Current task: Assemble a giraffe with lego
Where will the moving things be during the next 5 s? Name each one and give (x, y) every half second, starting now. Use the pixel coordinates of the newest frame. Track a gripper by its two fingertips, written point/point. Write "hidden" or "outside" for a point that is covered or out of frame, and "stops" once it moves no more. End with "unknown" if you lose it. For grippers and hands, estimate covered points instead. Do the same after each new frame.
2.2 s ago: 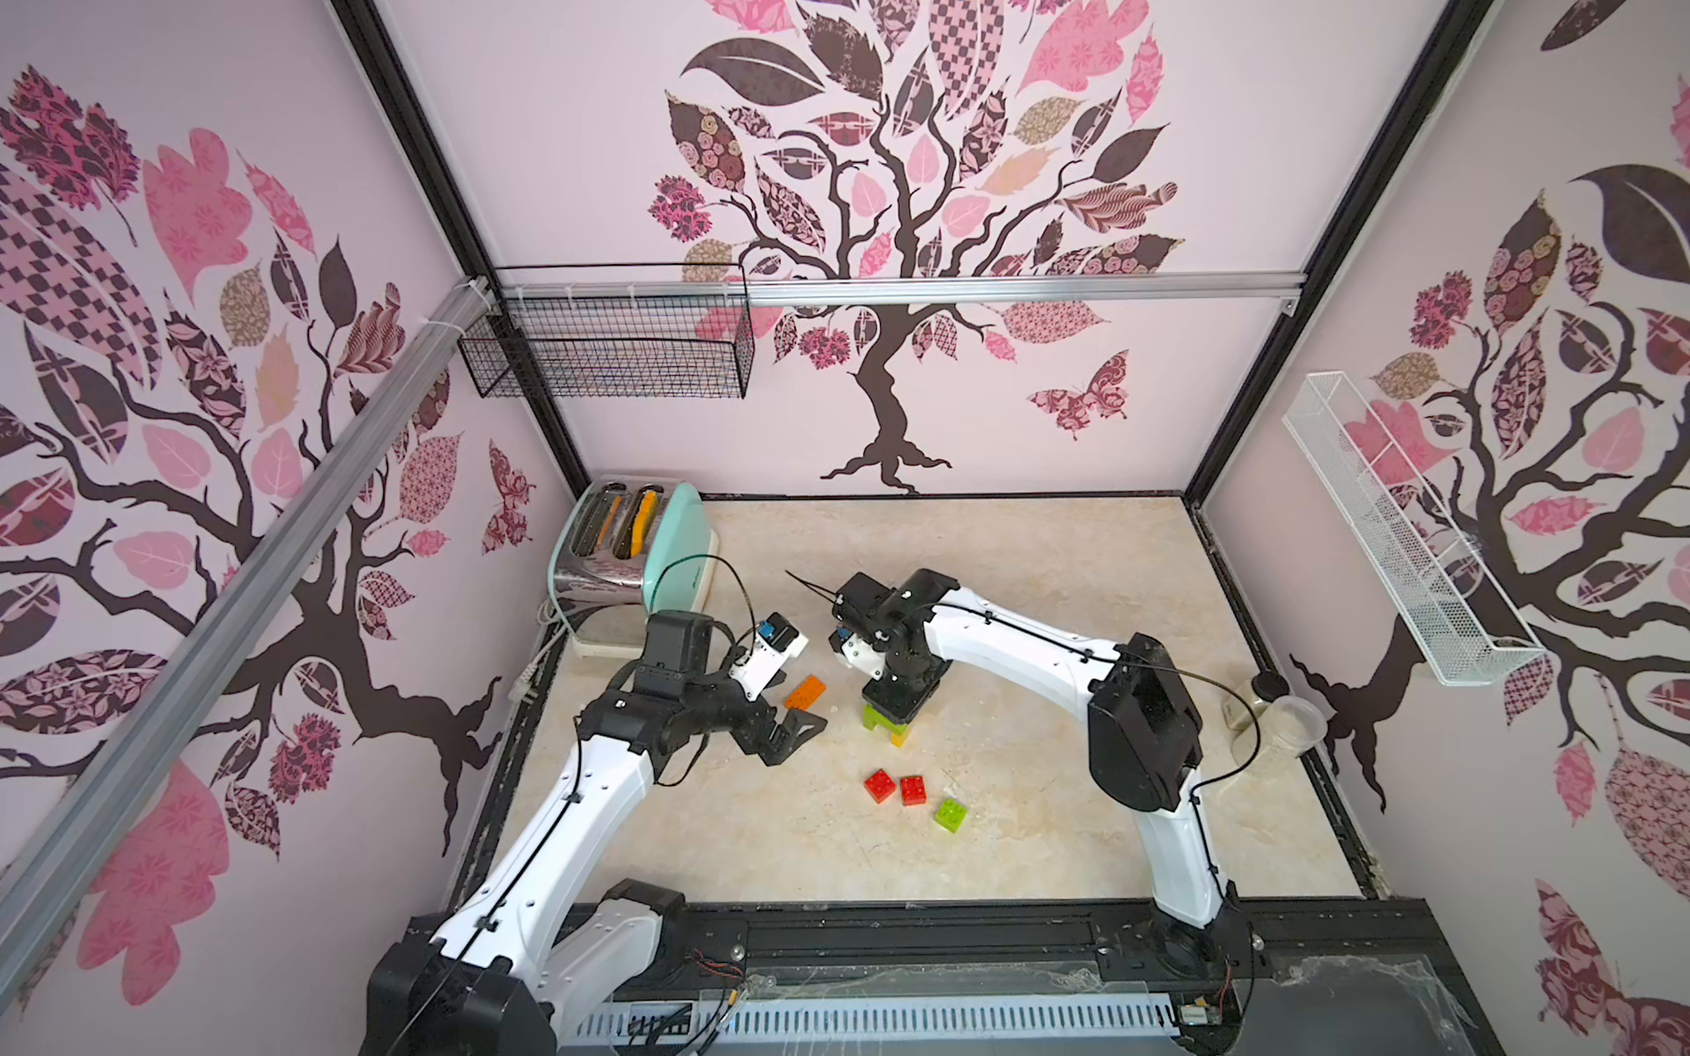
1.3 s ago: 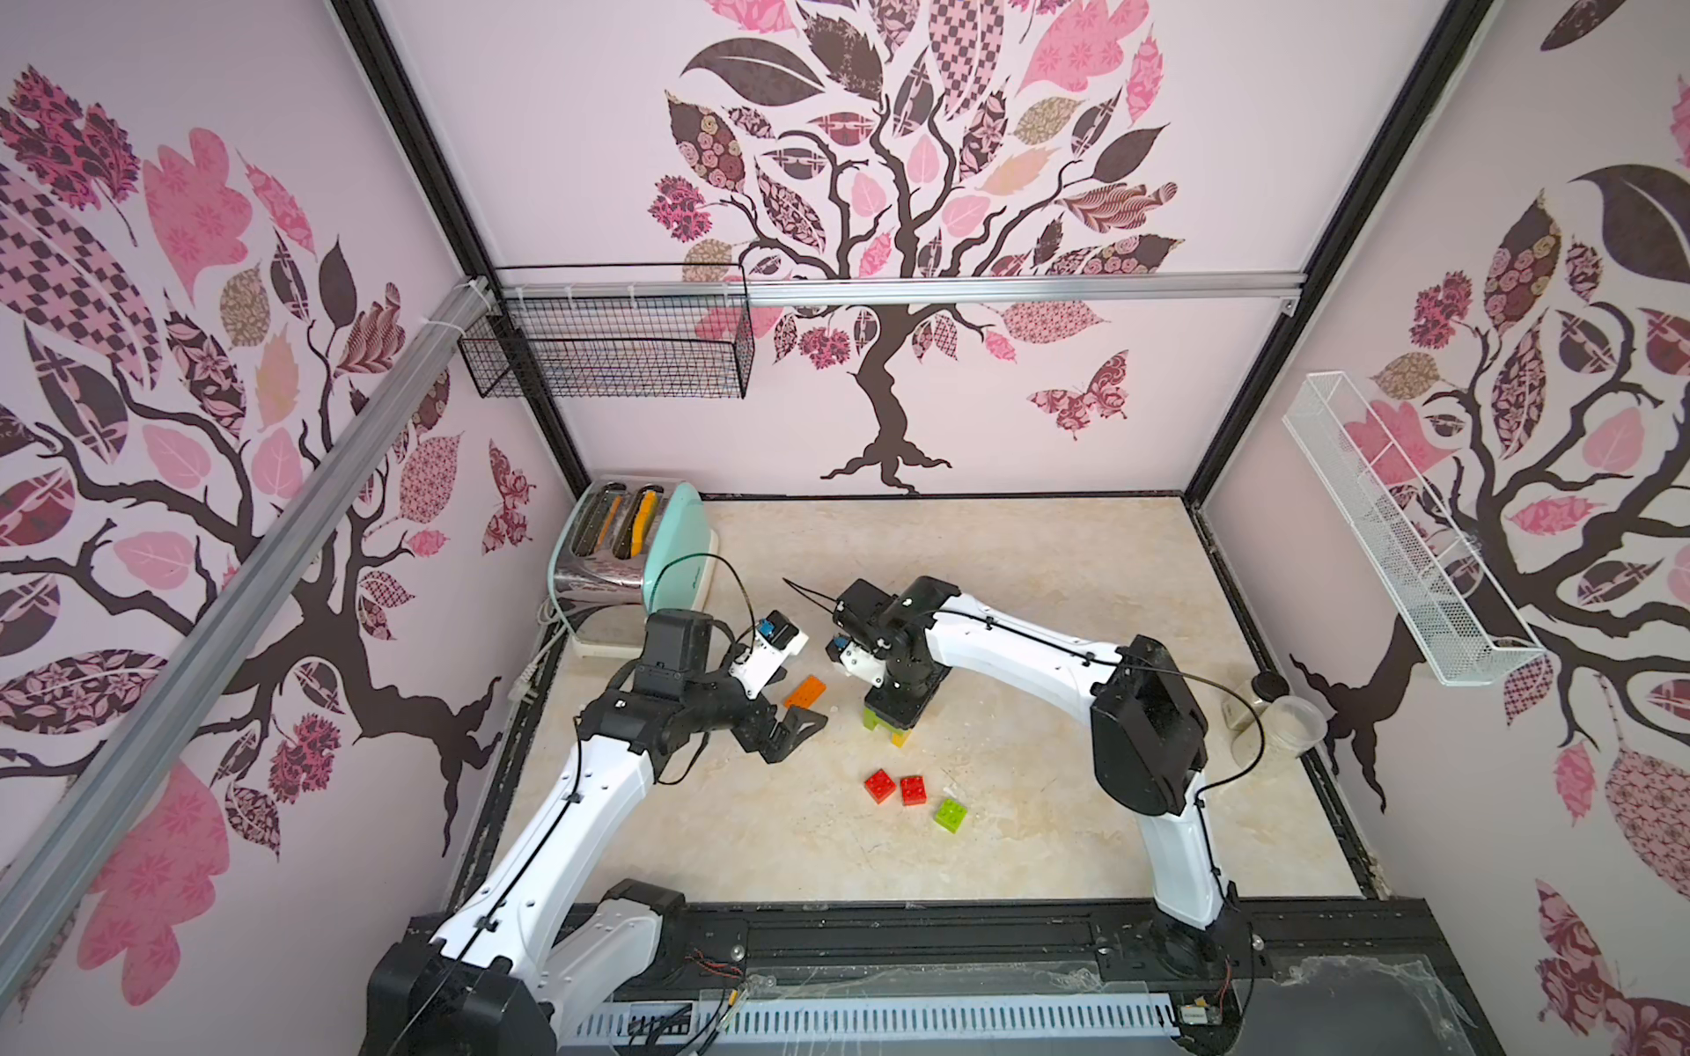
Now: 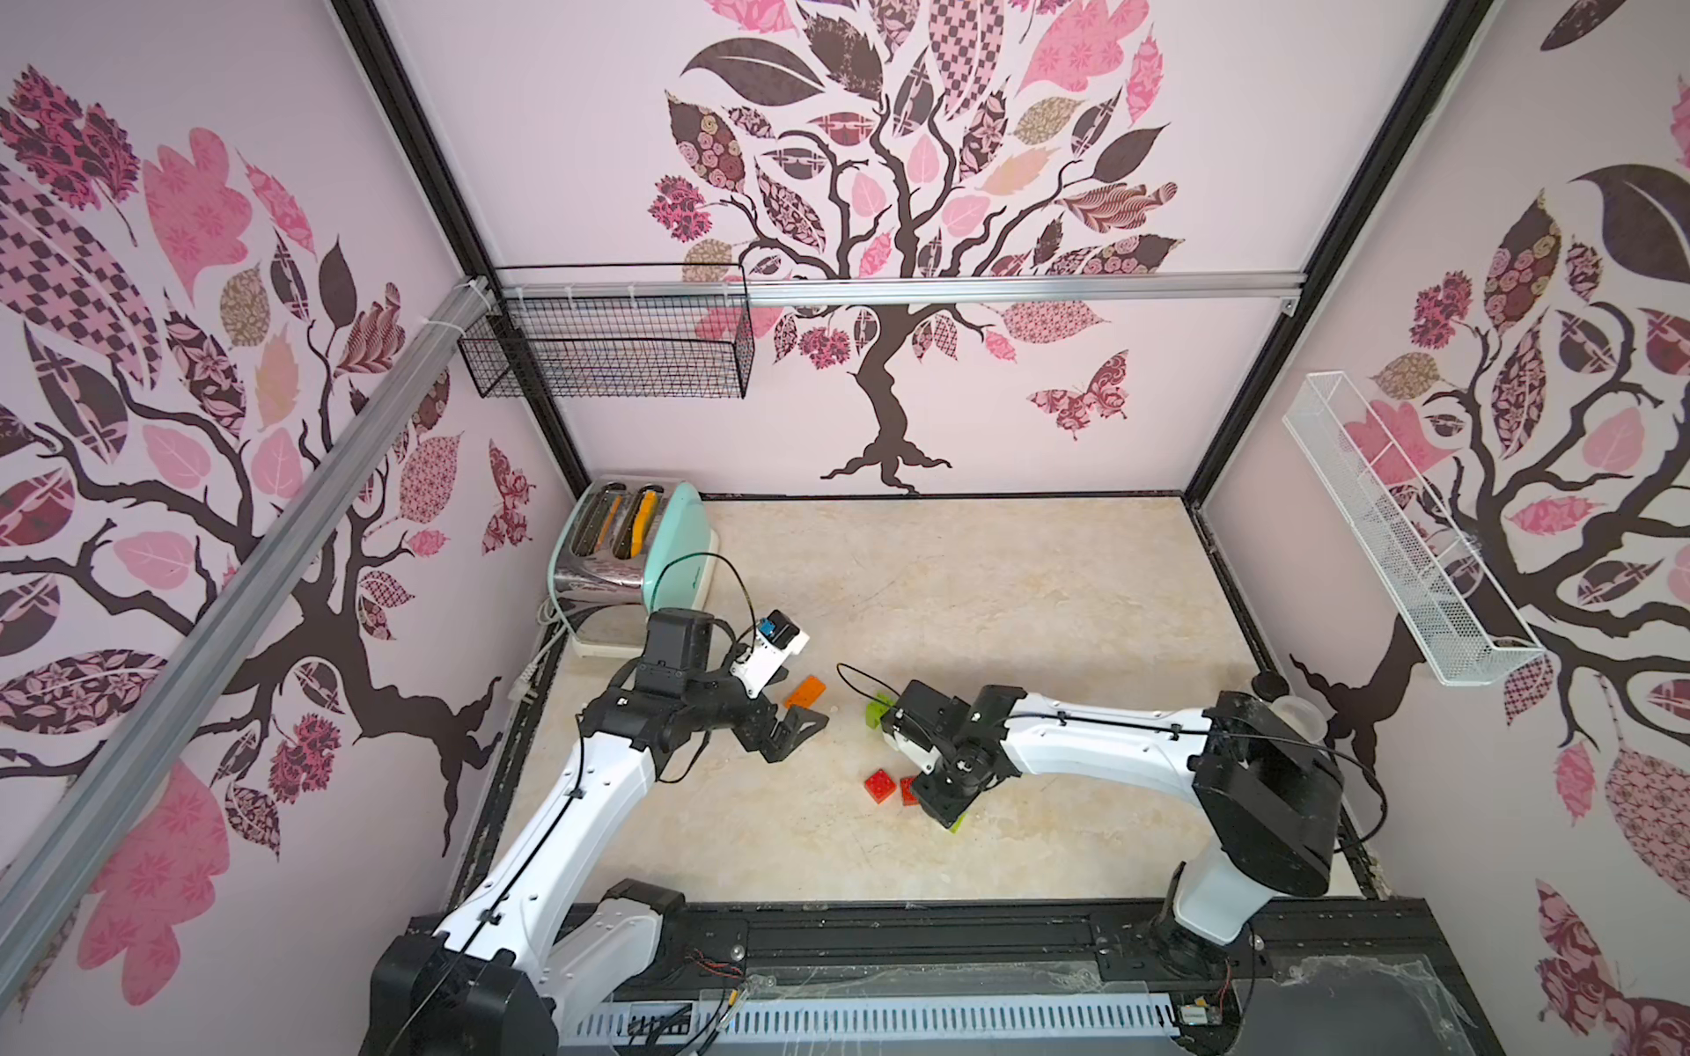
lime green lego brick: (951, 813) hidden hidden (895, 708) (895, 709) (895, 710) (895, 710) (895, 710) hidden hidden hidden
robot's right gripper: (927, 812)/(947, 790) (948, 824)/(962, 808) (913, 754)/(926, 739) (901, 709)/(913, 694) (896, 711)/(909, 696) (895, 714)/(907, 699) (895, 714)/(907, 700) (907, 740)/(932, 708) (905, 793)/(927, 754) (895, 798)/(911, 763) (906, 811)/(917, 785)

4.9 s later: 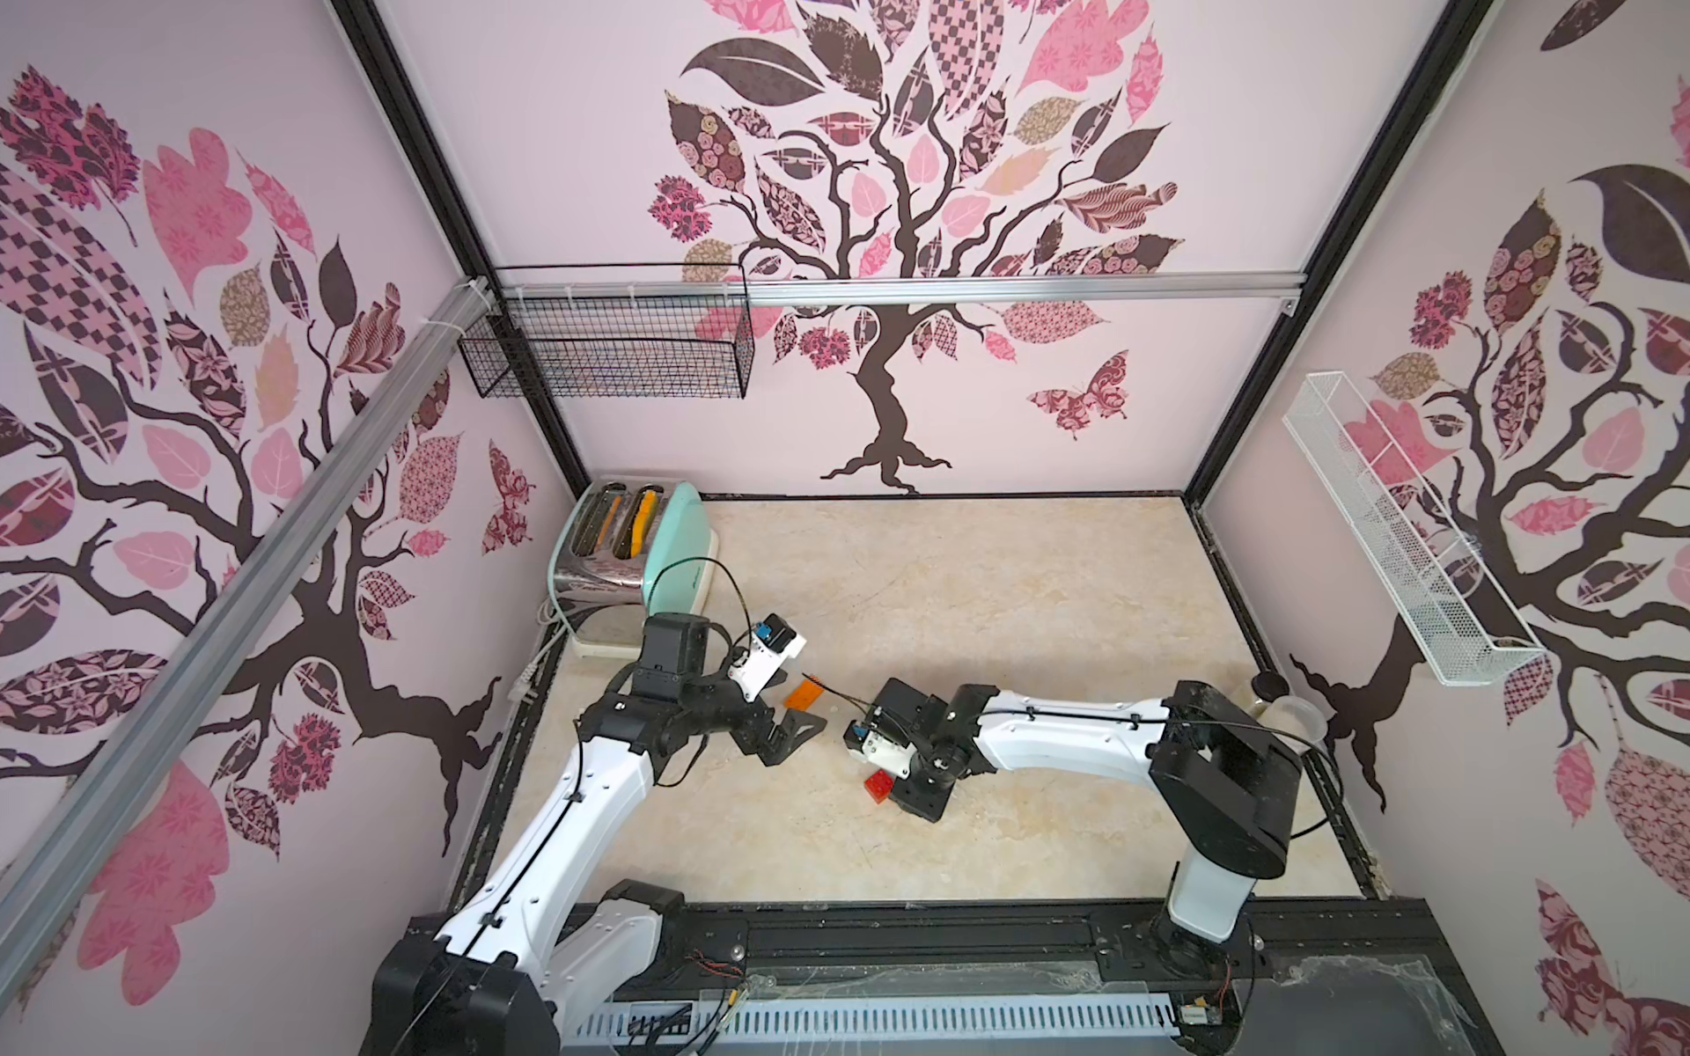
orange lego brick: (805, 692) (805, 692) (805, 692) (805, 692) (805, 692) (805, 692) (805, 692) hidden hidden (835, 642) (889, 692)
robot's left gripper: (785, 676)/(824, 724) (785, 677)/(824, 725) (783, 676)/(823, 724) (782, 675)/(822, 722) (782, 676)/(822, 723) (781, 677)/(822, 723) (762, 682)/(810, 713) (782, 686)/(815, 707) (781, 699)/(797, 712) (810, 641)/(819, 663) (893, 678)/(884, 704)
robot's right gripper: (904, 810)/(917, 781) (912, 809)/(921, 789) (891, 712)/(903, 693) (902, 711)/(915, 694) (901, 712)/(914, 696) (894, 709)/(906, 694) (894, 711)/(911, 692) (939, 722)/(975, 690) (968, 720)/(1014, 695) (951, 687)/(992, 688) (902, 683)/(924, 695)

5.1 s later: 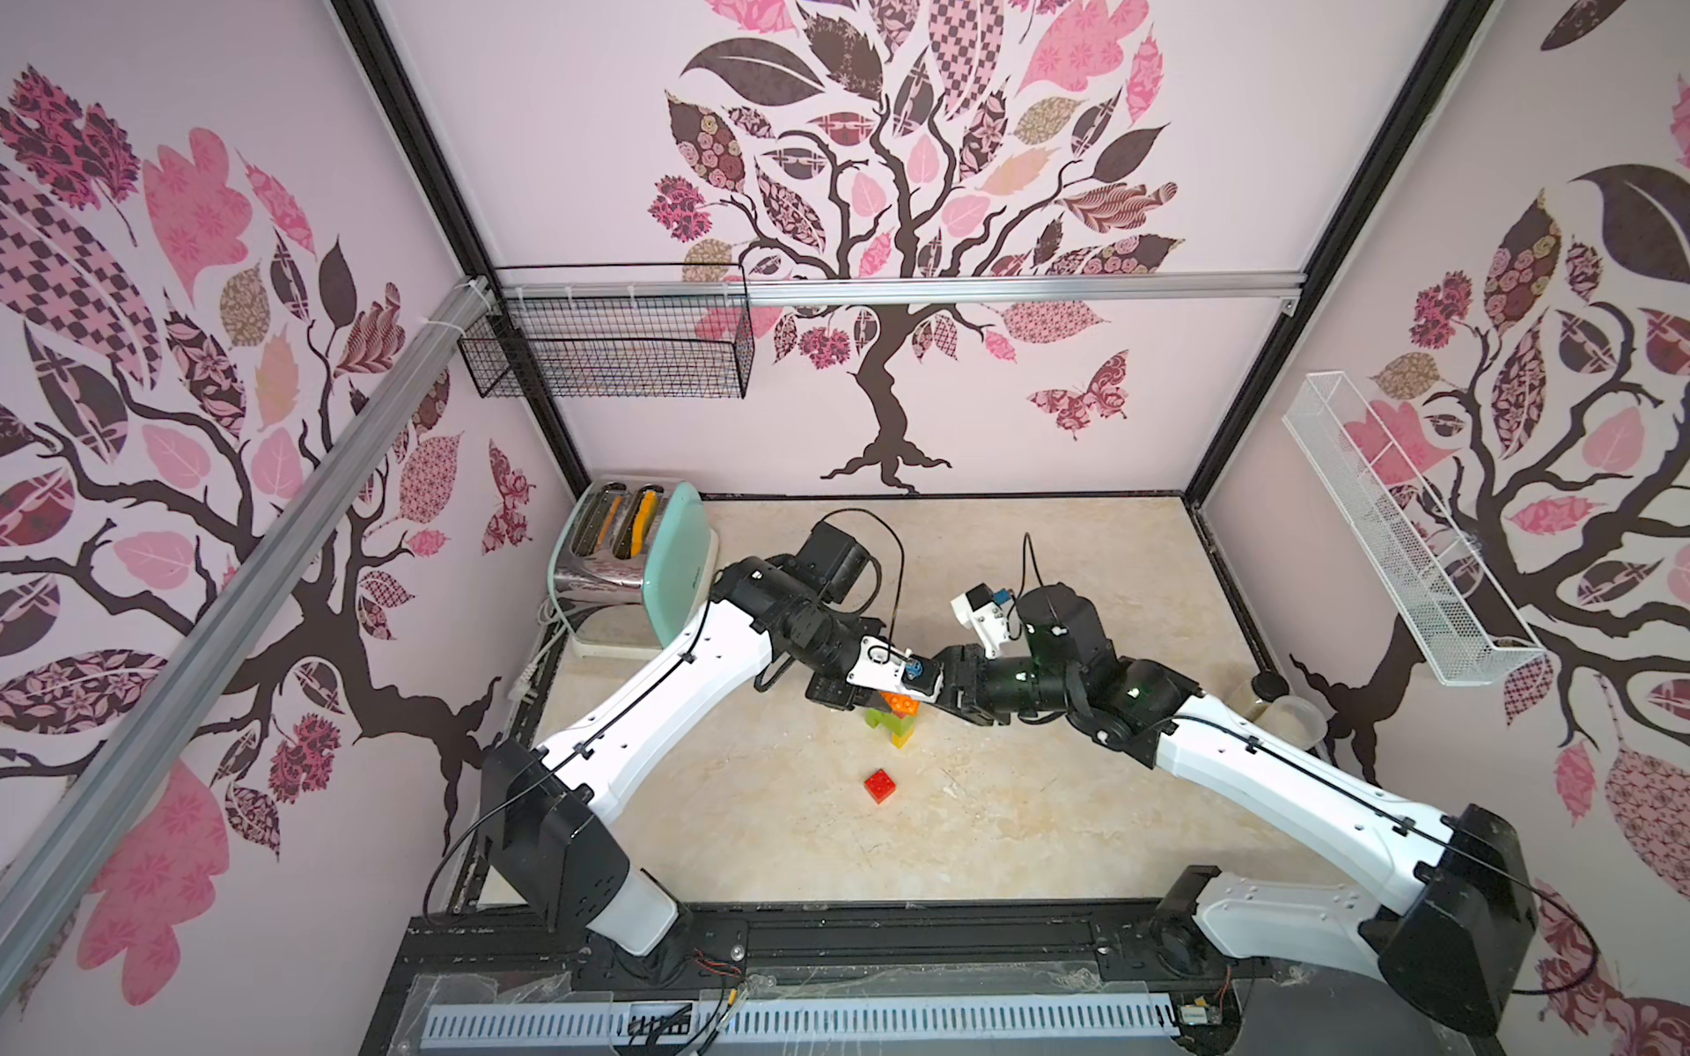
robot's left gripper: (895, 680)/(886, 706) (895, 676)/(885, 703) (859, 601)/(870, 674) (853, 643)/(896, 665) (862, 659)/(895, 662) (874, 675)/(901, 679) (880, 683)/(904, 687) (889, 682)/(908, 687) stops
robot's right gripper: (901, 683)/(920, 694) (904, 699)/(908, 701) (921, 714)/(923, 717) (921, 697)/(922, 701) (915, 707)/(915, 711) (923, 709)/(924, 713) (924, 708)/(924, 712) (930, 706)/(932, 711) (931, 710)/(938, 725) stops

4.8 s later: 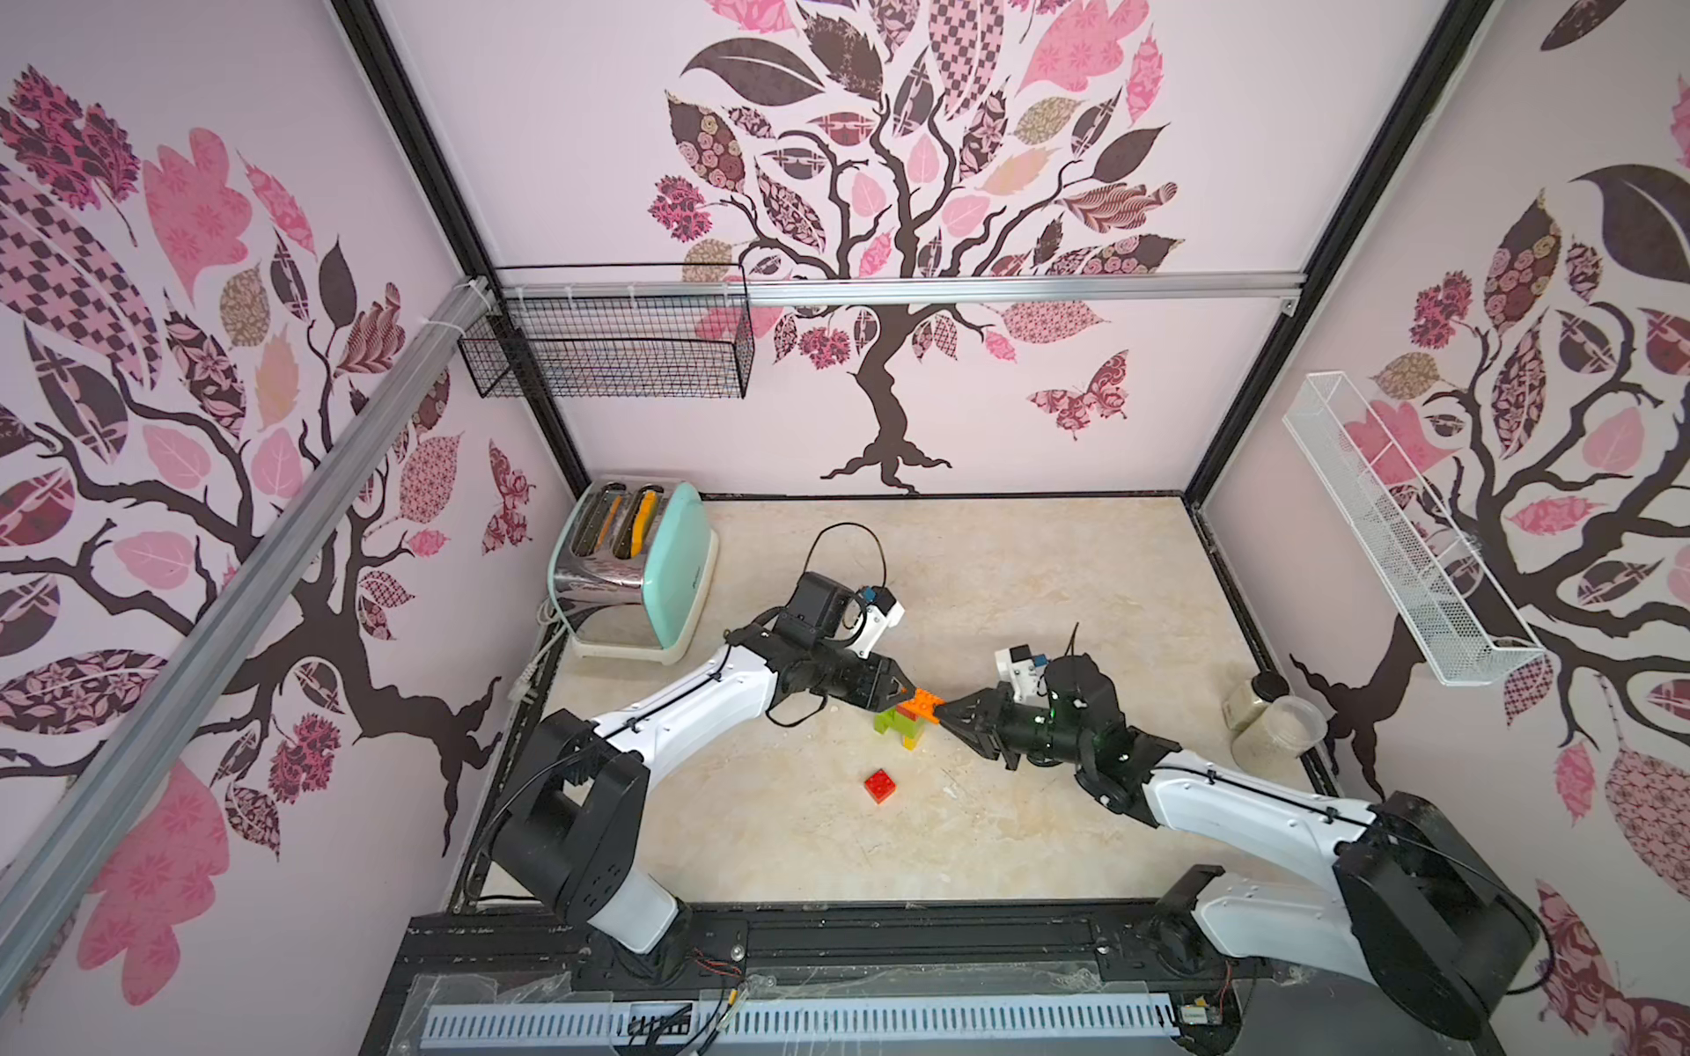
orange lego brick: (919, 705) (919, 705) (924, 697) hidden hidden hidden (895, 689) (890, 684) (890, 684) hidden (890, 686)
robot's left gripper: (893, 687)/(911, 693) (893, 687)/(910, 694) (902, 674)/(914, 679) (890, 677)/(904, 682) (874, 673)/(901, 680) (848, 669)/(887, 675) (835, 667)/(886, 671) (820, 657)/(873, 659) (784, 638)/(843, 641) (760, 642)/(819, 662) (761, 649)/(810, 691)
robot's right gripper: (937, 710)/(941, 717) (937, 712)/(942, 720) (953, 702)/(964, 714) (898, 749)/(927, 745) (875, 780)/(914, 766) (863, 793)/(897, 777) (857, 788)/(881, 775) (854, 785)/(875, 773) (857, 789)/(878, 777) (870, 775)/(886, 764) (881, 656)/(895, 641)

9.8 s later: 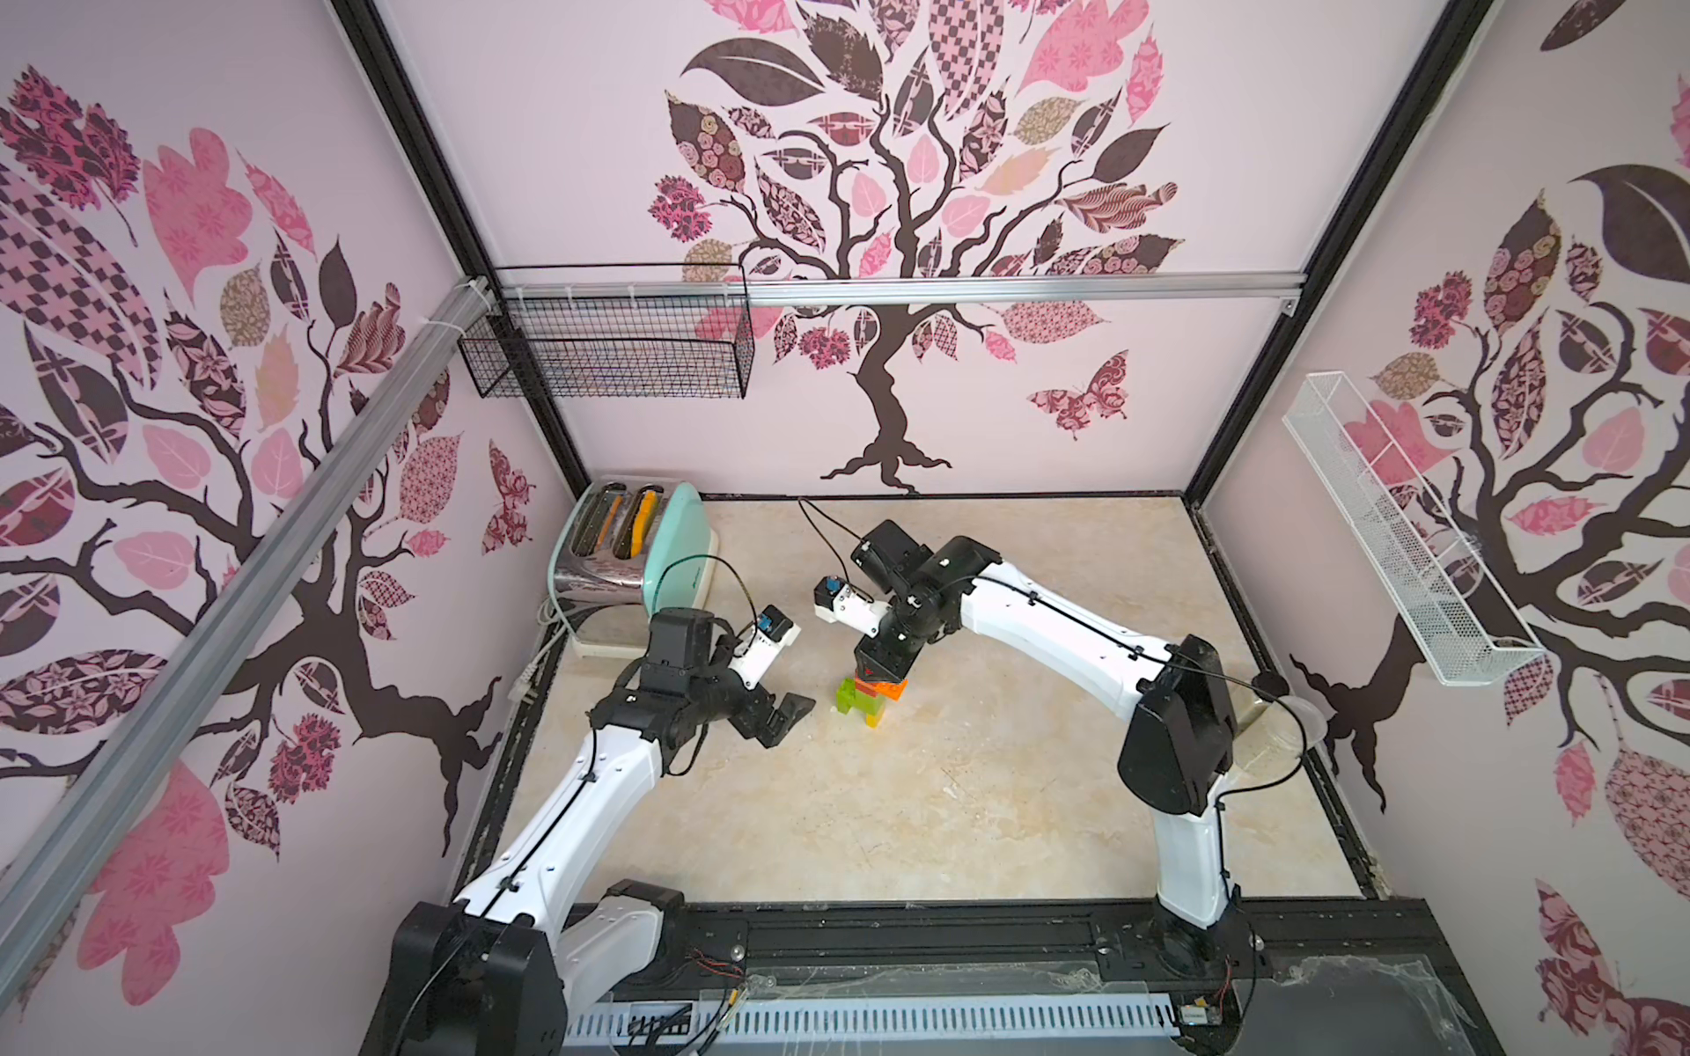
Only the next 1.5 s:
lime green lego brick: (869, 697) (866, 692) (871, 657) (869, 650)
red lego brick: (869, 676) (869, 676) (869, 626) (864, 618)
orange lego brick: (879, 686) (877, 684) (879, 636) (874, 629)
robot's left gripper: (767, 659)/(812, 704) (767, 659)/(812, 704) (742, 642)/(798, 673) (668, 632)/(731, 634)
robot's right gripper: (866, 676)/(875, 662) (874, 688)/(890, 665) (910, 633)/(945, 599) (1057, 683)/(1120, 671)

